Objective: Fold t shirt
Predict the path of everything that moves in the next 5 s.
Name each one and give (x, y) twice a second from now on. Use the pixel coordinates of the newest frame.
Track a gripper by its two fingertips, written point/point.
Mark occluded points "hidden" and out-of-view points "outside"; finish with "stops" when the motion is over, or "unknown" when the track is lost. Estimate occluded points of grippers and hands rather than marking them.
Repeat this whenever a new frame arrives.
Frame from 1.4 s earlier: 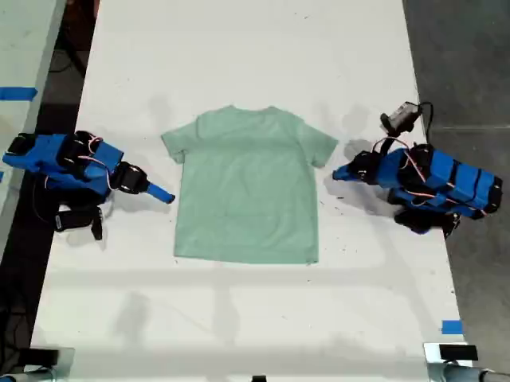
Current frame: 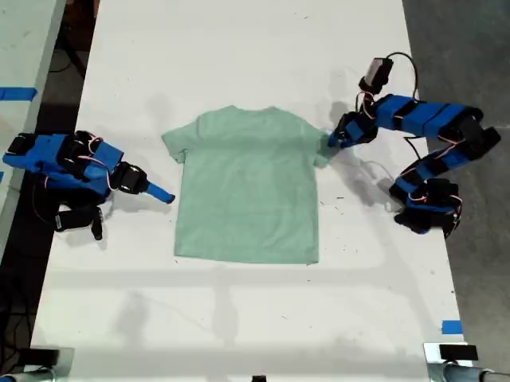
robot's right gripper: (341, 139)/(348, 142) (320, 121)/(322, 122) (257, 150)/(260, 150) (295, 138)/(297, 138) (337, 179)/(337, 179) (339, 180)/(340, 181) (339, 180)/(340, 181) (341, 182)/(342, 182) stops

